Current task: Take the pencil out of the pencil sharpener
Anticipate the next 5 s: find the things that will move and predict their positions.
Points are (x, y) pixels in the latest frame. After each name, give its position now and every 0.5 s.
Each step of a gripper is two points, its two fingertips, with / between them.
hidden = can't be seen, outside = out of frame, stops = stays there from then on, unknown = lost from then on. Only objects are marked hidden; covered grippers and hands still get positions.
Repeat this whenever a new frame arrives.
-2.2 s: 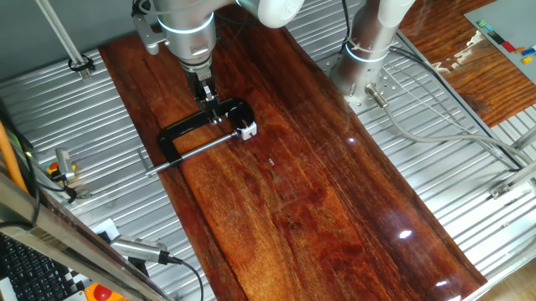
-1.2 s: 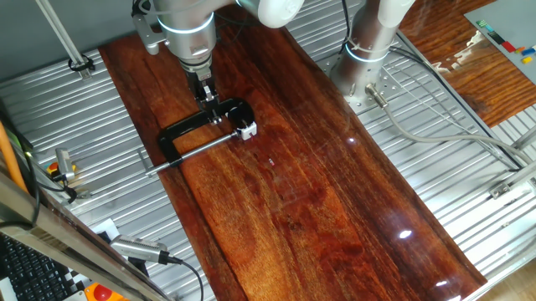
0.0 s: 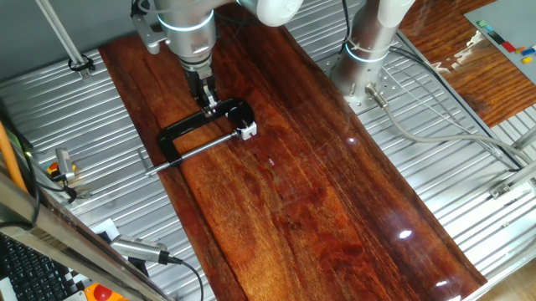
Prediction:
gripper: (210, 115)/(205, 107) (207, 111)/(207, 111) (207, 111)/(207, 111) (207, 111)/(207, 111) (207, 111)/(207, 111) (207, 111)/(207, 111) (207, 111)/(207, 111) (204, 107)/(204, 107) (178, 97)/(178, 97) (172, 93)/(172, 93) (171, 93)/(171, 93)

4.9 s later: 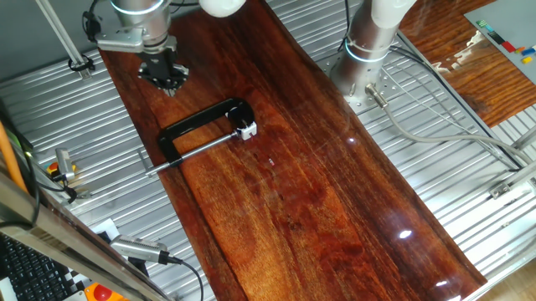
gripper: (171, 94)/(171, 94) (174, 97)/(174, 97) (200, 119)/(200, 119) (204, 124)/(204, 124) (215, 131)/(212, 131) (242, 137)/(227, 138) (242, 136)/(227, 139) (253, 145)/(238, 149) (259, 147)/(245, 152) (258, 145)/(245, 150) (269, 143)/(249, 150)

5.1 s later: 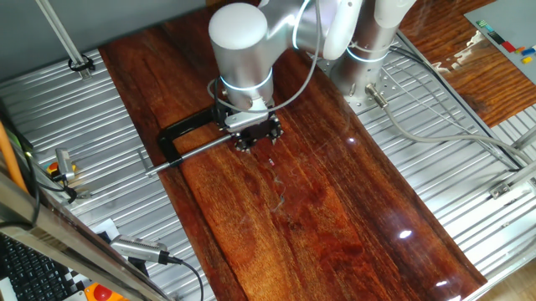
dark red pencil: (262, 150) (262, 150) (262, 150) (262, 150) (262, 150) (262, 150) (263, 150) (264, 152) (266, 158) (269, 166) (271, 173)
gripper: (271, 143)/(251, 150) (271, 145)/(251, 152) (271, 144)/(251, 152) (272, 143)/(253, 152) (275, 144)/(256, 153) (274, 147)/(262, 154) (274, 150)/(262, 156) (269, 156)/(266, 157) (270, 162)/(268, 163) (274, 171)/(272, 172) (277, 179)/(275, 180)

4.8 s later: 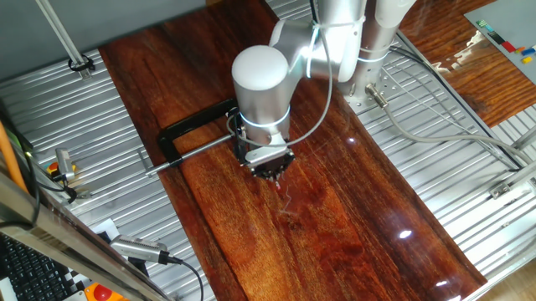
dark red pencil: (271, 171) (272, 176) (268, 183) (265, 189) (265, 188) (265, 190) stops
gripper: (275, 177)/(273, 177) (278, 183)/(276, 184) (274, 189)/(272, 189) (271, 195)/(269, 196) (270, 194)/(268, 194) (270, 194)/(268, 195) (270, 199)/(268, 199) (270, 197)/(265, 198) (273, 181)/(254, 186) stops

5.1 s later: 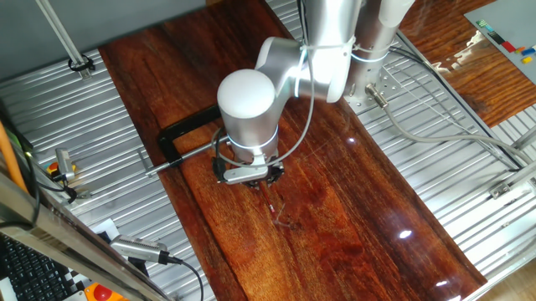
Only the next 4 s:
gripper: (273, 183)/(254, 187) (273, 182)/(254, 187) (271, 185)/(266, 187) (274, 185)/(274, 185) (257, 170)/(257, 170) (252, 167)/(252, 167) (253, 167)/(253, 167) (230, 154)/(230, 154) (228, 154)/(228, 154)

